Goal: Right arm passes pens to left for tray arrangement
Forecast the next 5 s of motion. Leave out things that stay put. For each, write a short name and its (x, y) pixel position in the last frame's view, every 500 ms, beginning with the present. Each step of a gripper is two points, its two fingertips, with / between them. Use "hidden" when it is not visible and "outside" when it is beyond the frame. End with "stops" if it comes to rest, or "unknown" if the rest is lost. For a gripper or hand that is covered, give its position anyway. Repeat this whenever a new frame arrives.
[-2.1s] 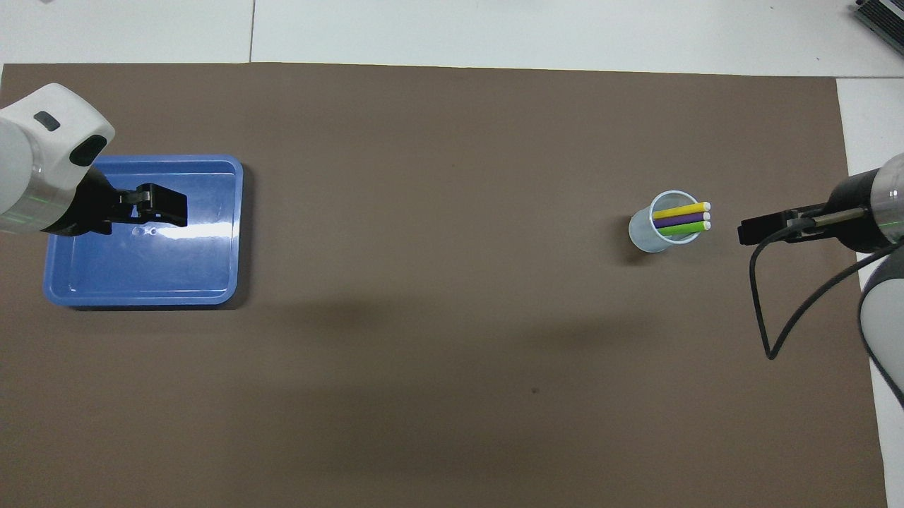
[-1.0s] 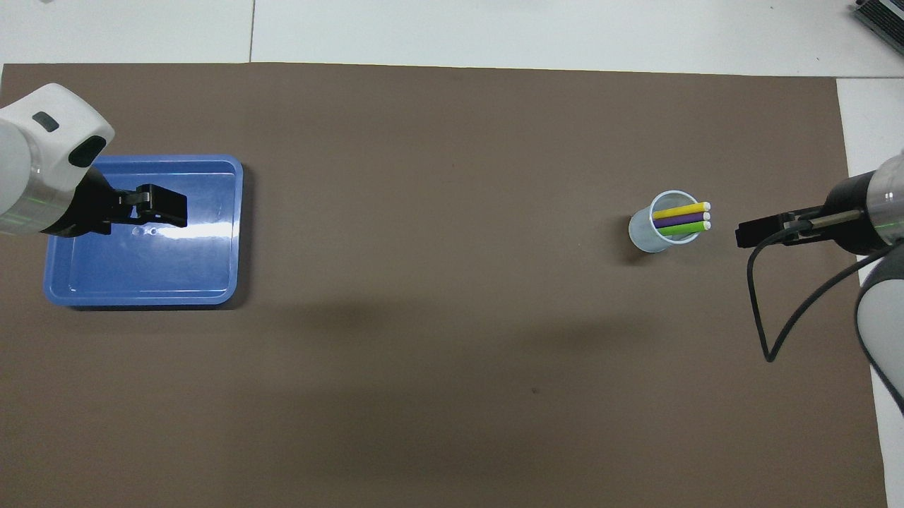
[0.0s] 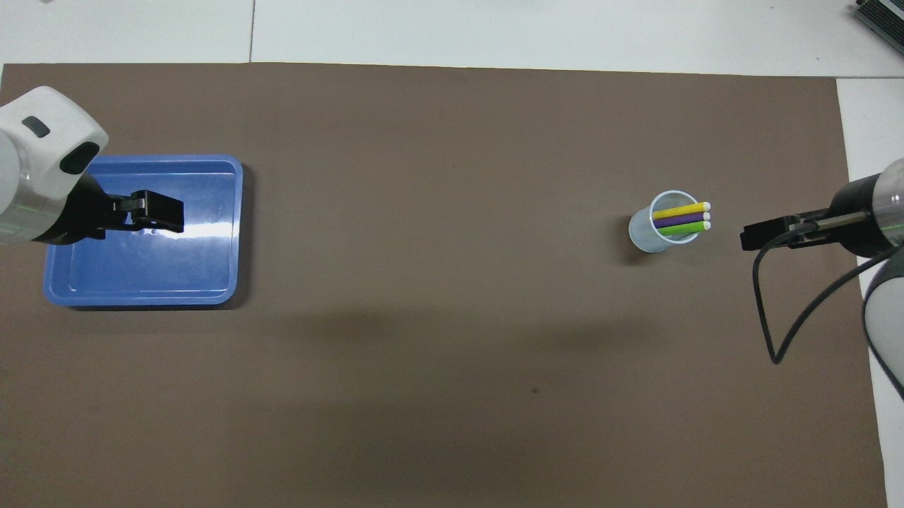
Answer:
robot's left gripper: (175, 222)/(102, 229) (174, 221)/(101, 239) (170, 221)/(98, 244) (142, 215)/(70, 242) (133, 212)/(62, 241) (148, 206)/(81, 242) (207, 186)/(156, 242) (234, 181)/(194, 246) (230, 178)/(193, 245) (234, 174)/(200, 242) (255, 177)/(223, 247)
robot's right gripper: (817, 233)/(747, 241) (818, 239)/(748, 247) (821, 242)/(749, 250) (820, 243)/(749, 251) (825, 256)/(754, 264) (872, 266)/(795, 278) (826, 223)/(764, 237) (751, 208)/(702, 217) (737, 198)/(696, 206) (711, 196)/(687, 202) (703, 197)/(688, 201)

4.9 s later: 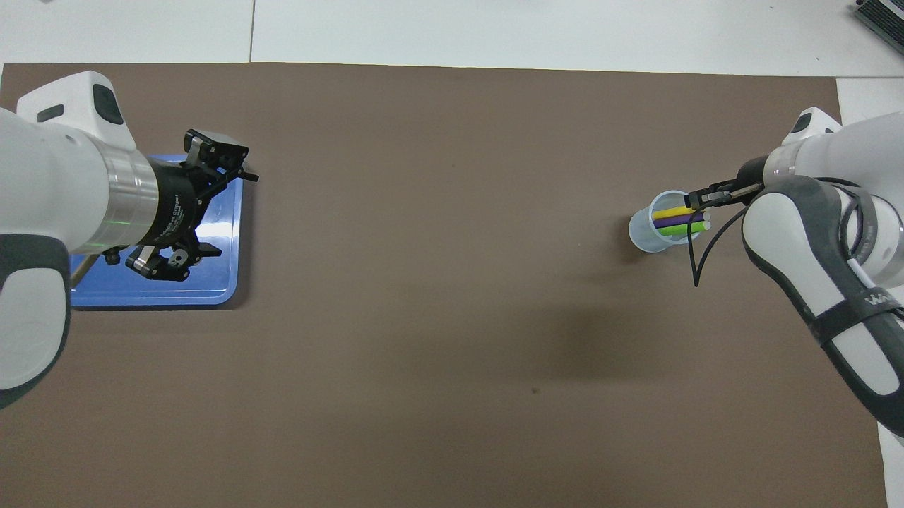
yellow pen: (679, 210) (678, 213) (678, 213) (678, 213) (678, 213) (678, 213) (680, 210) (682, 210) (691, 209) (651, 196) (554, 174)
robot's left gripper: (247, 175)/(214, 244) (259, 178)/(229, 248) (260, 176)/(235, 249) (282, 184)/(260, 258) (283, 187)/(260, 261) (283, 188)/(260, 261) (273, 184)/(251, 258) (273, 185)/(252, 258) (286, 201)/(262, 273) (302, 221)/(276, 293) (334, 204)/(333, 280)
robot's right gripper: (704, 197)/(687, 201) (699, 198)/(691, 200) (703, 197)/(688, 200) (706, 197)/(686, 202) (704, 199)/(685, 204) (705, 204)/(688, 208) (703, 203)/(693, 205) (702, 203)/(692, 205) (724, 202)/(714, 204) (704, 197)/(694, 197) (584, 169)/(575, 163)

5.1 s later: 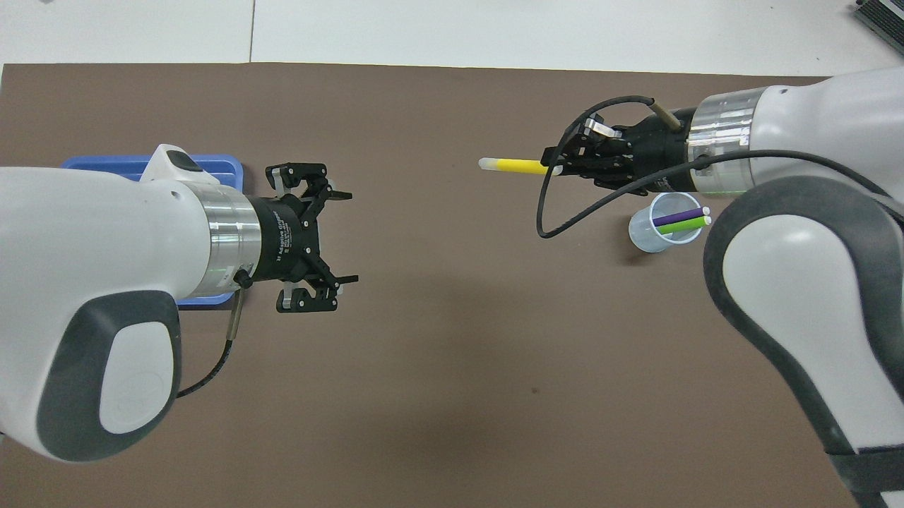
yellow pen: (521, 167) (475, 156) (450, 155) (448, 155) (448, 155) (449, 156) (449, 165) (448, 178) (387, 213) (339, 252) (228, 239)
robot's left gripper: (342, 196)/(349, 272) (399, 175)/(418, 248) (428, 157)/(450, 223) (425, 121)/(453, 185) (432, 121)/(456, 174) (444, 136)/(455, 159) (450, 143)/(455, 157) (448, 165)/(450, 177) (392, 201)/(388, 212) (344, 238)/(335, 246) (229, 232)/(218, 237)
robot's right gripper: (556, 166)/(547, 159) (504, 158)/(495, 149) (478, 160)/(470, 150) (477, 159)/(469, 150) (477, 159)/(468, 149) (477, 158)/(469, 148) (480, 155)/(470, 142) (514, 162)/(480, 122) (635, 158)/(587, 130) (708, 182)/(652, 171) (768, 214)/(714, 217)

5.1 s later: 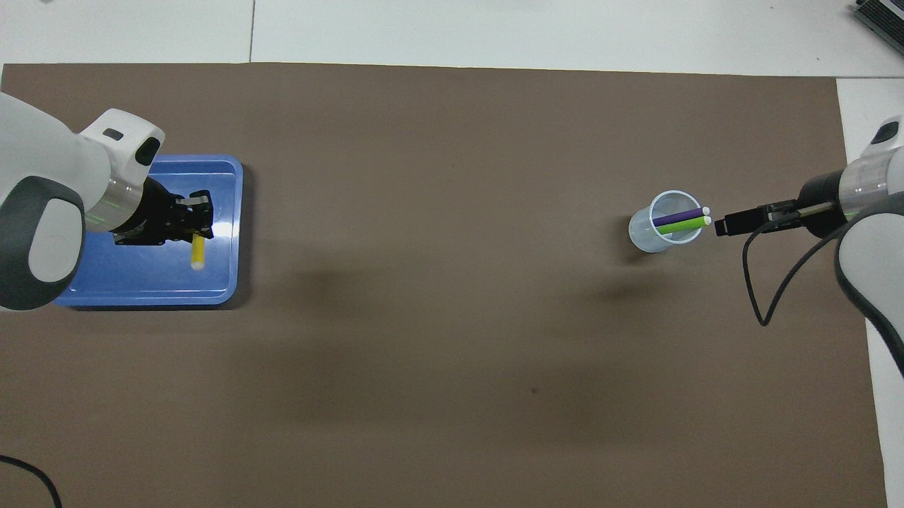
yellow pen: (198, 236) (119, 222) (101, 210) (87, 218) (98, 217) (104, 220) (107, 222) (107, 222) (107, 222) (107, 222) hidden
robot's left gripper: (208, 230)/(197, 235) (111, 223)/(100, 225) (112, 209)/(101, 210) (90, 217)/(80, 218) (108, 218)/(98, 219) (117, 219)/(92, 221) (111, 214)/(75, 216) (130, 192)/(78, 202) (175, 186)/(124, 212) (240, 177)/(198, 222) (283, 176)/(249, 232)
robot's right gripper: (770, 220)/(719, 227) (744, 210)/(700, 225) (728, 193)/(688, 207) (700, 196)/(676, 206) (705, 202)/(682, 210) (704, 204)/(684, 211) (701, 205)/(686, 210) (698, 205)/(688, 208) (696, 205)/(686, 208) (705, 205)/(695, 208) (713, 198)/(701, 202)

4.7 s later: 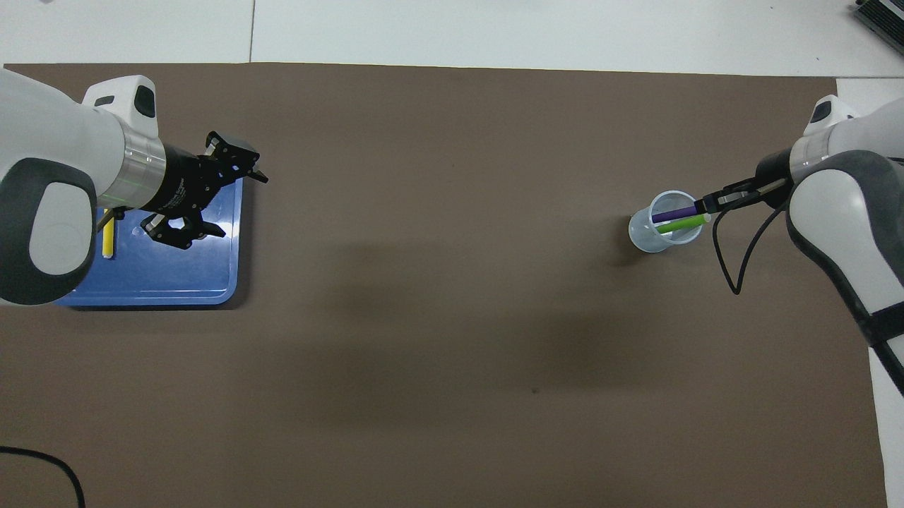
purple pen: (678, 214) (678, 214) (678, 216) (678, 216) (678, 216) (678, 216) (679, 213) (682, 213) (692, 211) (672, 202) (571, 174)
robot's left gripper: (259, 176)/(221, 226) (294, 178)/(262, 237) (323, 192)/(294, 256) (325, 194)/(298, 260) (331, 197)/(303, 263) (332, 198)/(304, 264) (333, 198)/(304, 264) (334, 199)/(305, 264) (334, 199)/(306, 264) (332, 197)/(308, 264) (373, 186)/(365, 256)
robot's right gripper: (707, 204)/(697, 207) (710, 199)/(696, 203) (705, 205)/(689, 210) (705, 208)/(689, 212) (706, 210)/(691, 214) (704, 210)/(692, 214) (705, 209)/(696, 211) (706, 209)/(697, 212) (719, 208)/(710, 211) (713, 197)/(704, 197) (608, 175)/(600, 169)

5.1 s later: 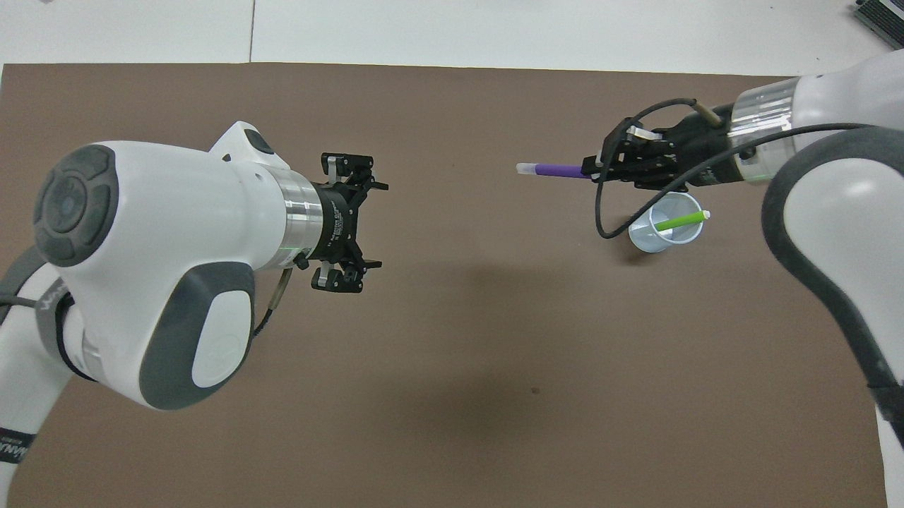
purple pen: (559, 171) (489, 169) (465, 173) (465, 174) (465, 174) (465, 175) (465, 175) (458, 175) (425, 186) (369, 197) (314, 206)
robot's left gripper: (380, 186)/(375, 257) (417, 170)/(435, 239) (442, 150)/(467, 215) (446, 139)/(469, 191) (452, 144)/(471, 189) (464, 154)/(472, 175) (469, 160)/(473, 173) (463, 160)/(466, 173) (420, 169)/(419, 182) (383, 186)/(378, 198) (289, 196)/(281, 205)
robot's right gripper: (590, 174)/(581, 168) (513, 176)/(505, 168) (490, 180)/(482, 172) (490, 182)/(481, 174) (490, 182)/(481, 174) (490, 181)/(482, 172) (492, 176)/(483, 168) (523, 185)/(489, 151) (650, 188)/(604, 171) (733, 193)/(690, 191) (720, 202)/(681, 204)

